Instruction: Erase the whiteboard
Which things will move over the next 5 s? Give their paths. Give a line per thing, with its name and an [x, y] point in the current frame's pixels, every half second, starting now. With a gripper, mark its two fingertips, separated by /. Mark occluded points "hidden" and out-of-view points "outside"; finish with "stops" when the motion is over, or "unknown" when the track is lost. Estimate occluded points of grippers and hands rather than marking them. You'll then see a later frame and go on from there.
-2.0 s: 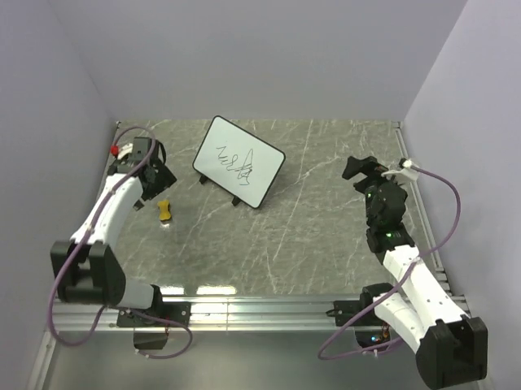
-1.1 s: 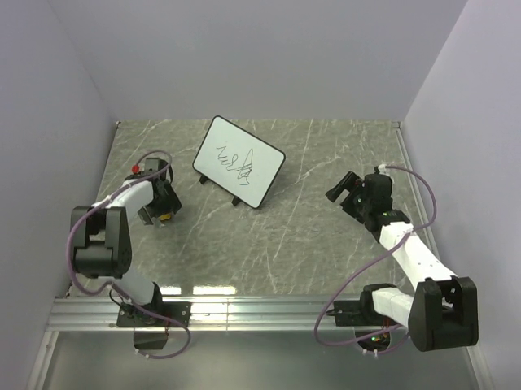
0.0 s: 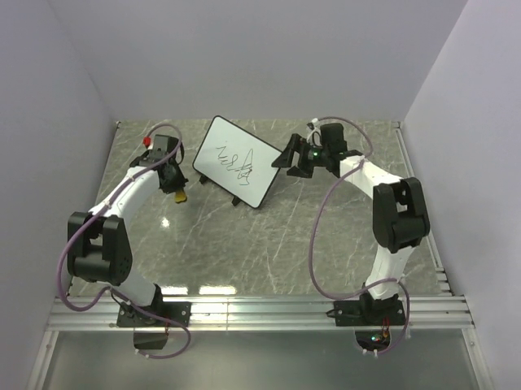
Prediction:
black-framed whiteboard: [239, 162] [239, 162] [239, 162] [241, 162] [243, 163] [243, 164] [244, 163] [244, 161] [247, 160] [247, 159] [247, 156]
yellow bone-shaped eraser: [179, 193] [206, 182] [233, 168] [257, 165] [255, 152] [256, 151] [250, 158] [217, 154] [240, 145] [249, 149] [257, 165]
robot's left gripper: [178, 188]/[180, 188] [205, 178]/[206, 178] [233, 161]/[234, 161] [264, 159]/[265, 159] [251, 140]/[252, 139] [262, 151]/[263, 150] [249, 148]/[250, 147] [211, 149]/[212, 149] [248, 139]/[249, 139] [234, 143]/[235, 143] [255, 164]/[256, 163]
robot's right gripper: [272, 165]/[287, 173] [258, 152]/[268, 159] [264, 164]/[264, 164] [265, 167]/[265, 167] [266, 169]/[266, 169] [267, 170]/[268, 170] [267, 169]/[268, 170] [266, 169]/[266, 169] [269, 170]/[269, 170] [268, 170]/[269, 170] [268, 166]/[268, 166]

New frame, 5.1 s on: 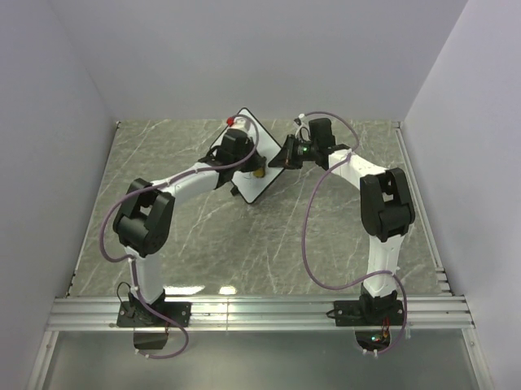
yellow bone-shaped eraser: [259, 168] [254, 165] [226, 160] [242, 168] [248, 173] [227, 173] [214, 169] [192, 198] [192, 207] [198, 206] [198, 206]
robot's left gripper: [262, 163]/[263, 163] [255, 158]/[256, 158] [228, 155]/[229, 155] [266, 172]/[267, 171] [246, 167]/[247, 166] [230, 168]/[230, 168] [215, 161]/[216, 161] [190, 191]/[191, 190] [178, 211]/[196, 199] [174, 200]/[198, 187] [178, 153]/[205, 141]
robot's right gripper: [268, 165]/[269, 165] [268, 166]/[268, 166] [267, 167]/[267, 167] [267, 164]/[267, 164] [267, 163]/[267, 163] [266, 163]/[266, 163] [263, 162]/[263, 163] [265, 166]/[278, 170] [269, 149]/[291, 154] [296, 159]/[321, 164] [309, 159]/[335, 166]

